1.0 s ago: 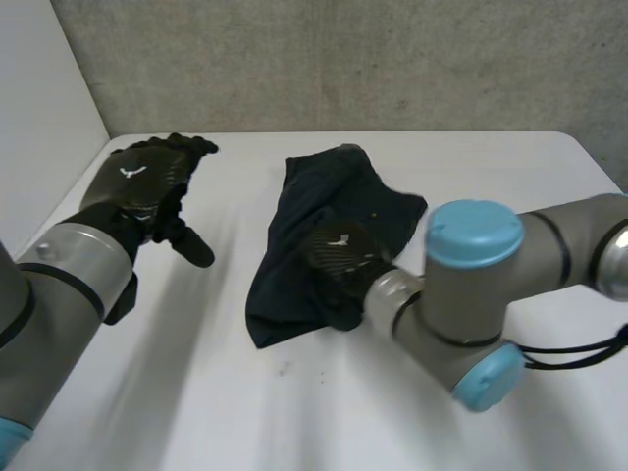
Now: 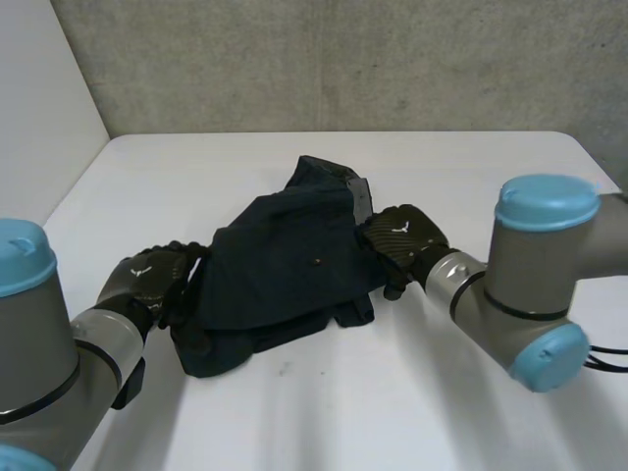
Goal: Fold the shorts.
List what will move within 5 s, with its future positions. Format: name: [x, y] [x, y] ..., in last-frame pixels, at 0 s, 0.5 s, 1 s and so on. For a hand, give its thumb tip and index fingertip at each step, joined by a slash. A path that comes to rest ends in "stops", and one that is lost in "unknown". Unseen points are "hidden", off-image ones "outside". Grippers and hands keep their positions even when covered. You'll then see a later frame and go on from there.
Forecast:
dark navy shorts: [284, 267] [284, 267] [250, 196] [314, 235] [320, 295] [323, 290] [323, 290] [322, 284] [322, 284] [329, 311] [337, 346]
left robot hand: [199, 343]/[207, 253] [203, 317]/[207, 269] [155, 120]/[165, 64] [113, 64]/[137, 20] [215, 161]/[227, 105] [209, 220]/[221, 132] [193, 391]/[214, 299] [201, 397]/[219, 324] [213, 395]/[238, 313] [200, 421]/[225, 344] [180, 455]/[205, 384]
right robot hand: [391, 295]/[361, 234] [371, 286]/[351, 242] [417, 101]/[391, 53] [535, 64]/[505, 20] [451, 184]/[433, 128] [449, 238]/[428, 156] [462, 366]/[425, 293] [454, 364]/[420, 306] [451, 355]/[426, 307] [468, 391]/[438, 344] [491, 437]/[452, 390]

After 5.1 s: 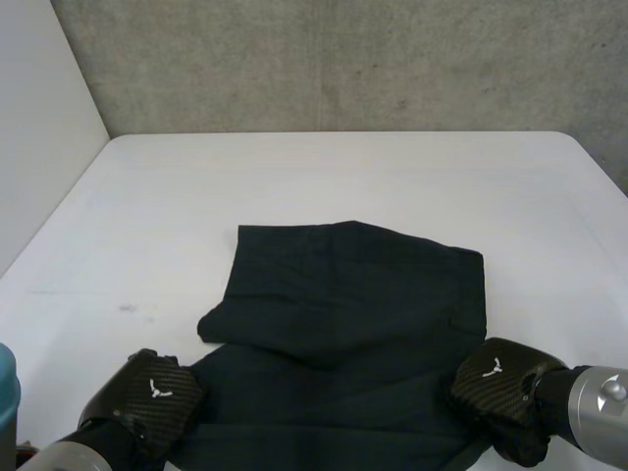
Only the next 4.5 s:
dark navy shorts: [339, 353] [352, 292] [357, 264] [359, 265] [358, 265] [354, 267] [406, 282] [383, 286] [360, 290] [337, 294]
left robot hand: [176, 461]/[201, 392] [249, 257]/[266, 218] [248, 218]/[263, 175] [235, 241]/[259, 166] [218, 275]/[233, 227] [206, 288]/[225, 234] [192, 290]/[217, 208] [224, 302]/[243, 224] [256, 313]/[269, 239] [287, 325]/[295, 255]
right robot hand: [496, 446]/[454, 399] [475, 272]/[454, 234] [478, 236]/[456, 197] [486, 242]/[455, 186] [473, 310]/[449, 252] [471, 313]/[449, 263] [542, 309]/[517, 261] [488, 309]/[470, 255] [434, 308]/[422, 250] [381, 308]/[375, 244]

